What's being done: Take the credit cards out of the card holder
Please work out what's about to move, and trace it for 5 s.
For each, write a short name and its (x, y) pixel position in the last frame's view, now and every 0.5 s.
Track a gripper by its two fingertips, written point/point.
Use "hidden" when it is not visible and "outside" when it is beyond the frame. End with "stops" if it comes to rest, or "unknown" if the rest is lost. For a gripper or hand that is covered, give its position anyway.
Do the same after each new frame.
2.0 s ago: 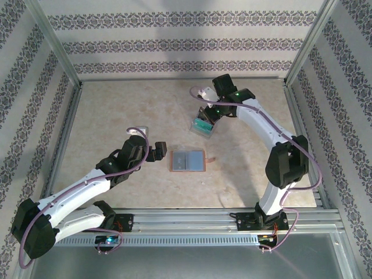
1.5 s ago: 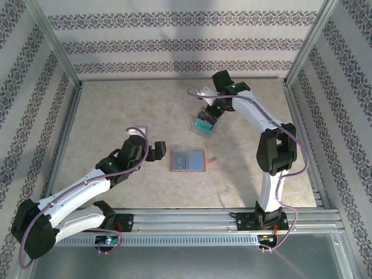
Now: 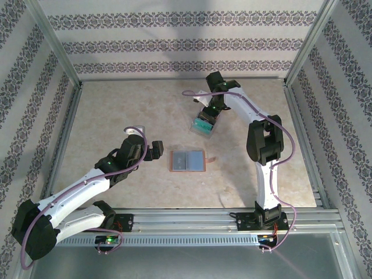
robot's left gripper: (138, 144)/(159, 143) (137, 144)/(158, 143) (134, 145)/(154, 141) (128, 150)/(147, 143) stops
robot's right gripper: (208, 116)/(210, 113) (208, 114)/(212, 109) (199, 133)/(212, 129) (184, 158)/(196, 154) (175, 163)/(188, 159) (175, 165)/(188, 161) (177, 164)/(185, 162) (178, 164)/(188, 161) (173, 165)/(185, 161) (174, 167)/(185, 163) (178, 165)/(184, 163)

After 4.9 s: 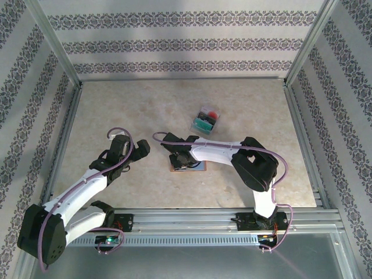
robot's left gripper: (127, 153)/(145, 145) (126, 152)/(144, 145) (127, 151)/(145, 144) (133, 153)/(152, 147) (145, 152)/(164, 150) (158, 158)/(173, 159) (169, 159)/(176, 159) (175, 160)/(178, 160) stops
robot's right gripper: (178, 165)/(184, 163) (183, 162)/(190, 160) (194, 161)/(201, 159) (200, 162)/(207, 161) (207, 160)/(213, 159) (200, 154)/(207, 154) (190, 159)/(196, 159) (188, 160)/(194, 160) stops

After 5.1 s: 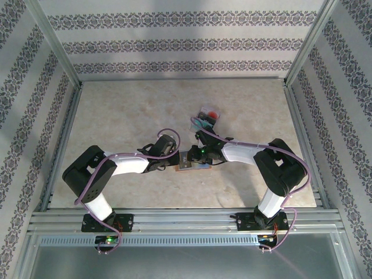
robot's left gripper: (177, 158)/(178, 158) (177, 158)/(178, 158) (177, 158)/(178, 158) (177, 158)/(178, 157) (177, 157)/(178, 157) (176, 158)/(179, 157) (176, 157)/(179, 157) (176, 157)/(179, 157) (183, 157)/(184, 157) stops

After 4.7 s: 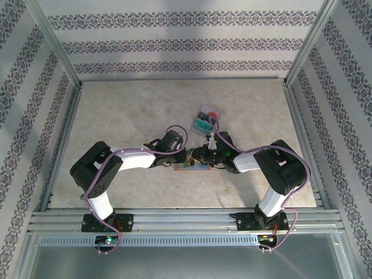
black credit card: (189, 158) (191, 157) (193, 156) (196, 153) (202, 137) (206, 122) (205, 115) (206, 114) stops
robot's left gripper: (184, 156)/(186, 156) (182, 157)/(184, 157) (179, 155)/(187, 155) (168, 148)/(187, 147) (157, 144)/(176, 145) (151, 141)/(171, 143) (146, 139)/(167, 141) (144, 140)/(164, 141) (141, 141)/(162, 142) stops
robot's right gripper: (190, 156)/(191, 157) (193, 156)/(193, 156) (194, 157)/(195, 157) (197, 151)/(197, 151) (204, 135)/(204, 135) (206, 118)/(206, 118) (206, 114)/(206, 114) (206, 112)/(207, 112) stops

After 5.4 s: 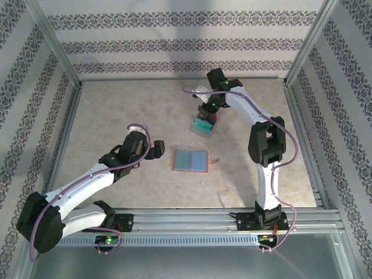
robot's left gripper: (140, 144)/(160, 144) (140, 144)/(160, 144) (140, 144)/(160, 144) (137, 145)/(157, 144) (130, 147)/(151, 144) (123, 149)/(143, 143) (122, 151)/(141, 144) (122, 151)/(141, 144) (123, 151)/(142, 144) (126, 149)/(145, 143) (135, 147)/(154, 143)
robot's right gripper: (206, 111)/(206, 111) (206, 116)/(206, 115) (206, 118)/(209, 114) (204, 122)/(211, 118) (189, 152)/(200, 149) (179, 160)/(190, 157) (176, 163)/(189, 160) (179, 163)/(188, 160) (185, 160)/(193, 157) (195, 160)/(203, 158) (206, 161)/(213, 160)

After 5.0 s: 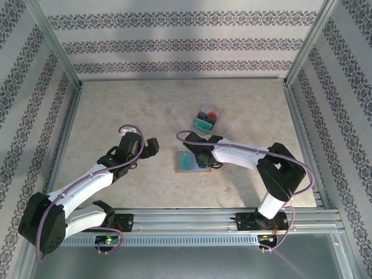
robot's left gripper: (135, 147)/(154, 143) (154, 143)/(174, 143) (162, 152)/(177, 152) (172, 160)/(179, 160) (176, 161)/(179, 160) stops
robot's right gripper: (205, 161)/(213, 160) (217, 163)/(225, 162) (211, 159)/(218, 159) (202, 161)/(206, 161) (191, 159)/(195, 159) (189, 160)/(193, 160) (187, 161)/(192, 161) (186, 161)/(193, 162) (186, 161)/(192, 162) (186, 160)/(191, 162) (184, 158)/(188, 160)

